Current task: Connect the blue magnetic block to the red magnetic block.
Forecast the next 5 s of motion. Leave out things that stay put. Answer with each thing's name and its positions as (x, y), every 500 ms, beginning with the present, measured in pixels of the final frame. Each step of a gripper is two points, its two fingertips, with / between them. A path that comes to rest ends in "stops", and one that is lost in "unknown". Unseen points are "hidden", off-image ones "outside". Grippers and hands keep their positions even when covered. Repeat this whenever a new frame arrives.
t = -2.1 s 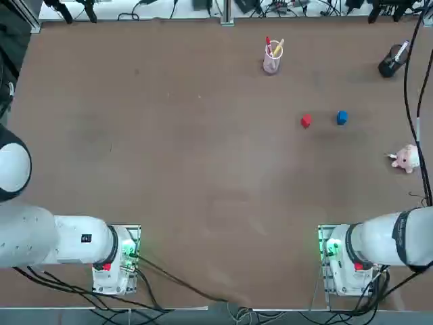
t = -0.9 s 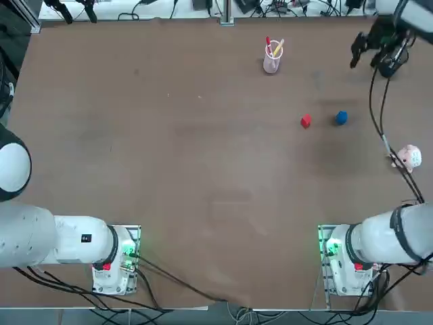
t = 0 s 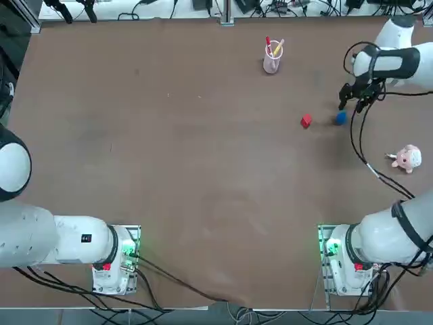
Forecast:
blue magnetic block: (342, 118) (342, 118) (342, 118) (342, 118) (337, 115) (333, 114) stops
right gripper: (340, 109)/(358, 112) (340, 112)/(355, 114) (339, 115)/(352, 117) (338, 118)/(348, 120) (333, 115)/(343, 116) (329, 114)/(339, 115) (327, 114)/(337, 115) (326, 114)/(339, 115) (326, 109)/(341, 110) (323, 101)/(339, 100) (307, 103)/(324, 99)

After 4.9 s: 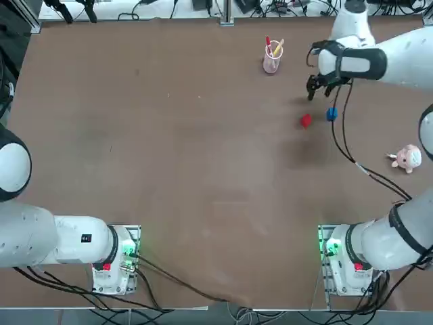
red magnetic block: (306, 121) (306, 121) (306, 121) (308, 118) (311, 112) (313, 106) (316, 107) (319, 107) (321, 108) stops
right gripper: (310, 100)/(327, 96) (300, 115)/(315, 108) (301, 122)/(313, 114) (302, 122)/(314, 117) (305, 116)/(316, 115) (307, 110)/(318, 112) (311, 107)/(319, 113) (314, 105)/(320, 115) (317, 104)/(321, 116) stops

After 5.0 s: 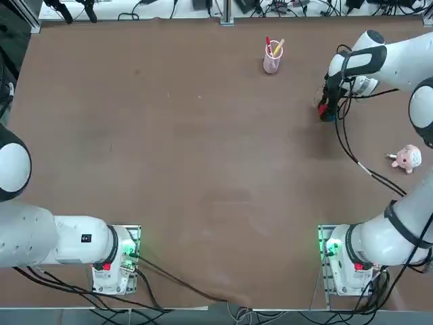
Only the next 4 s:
right gripper: (319, 106)/(322, 118) (320, 107)/(322, 119) (320, 108)/(323, 121) (319, 104)/(323, 122) (317, 85)/(327, 102) (329, 68)/(345, 81) (343, 52)/(363, 59) (361, 35)/(383, 37) (367, 26)/(391, 28)

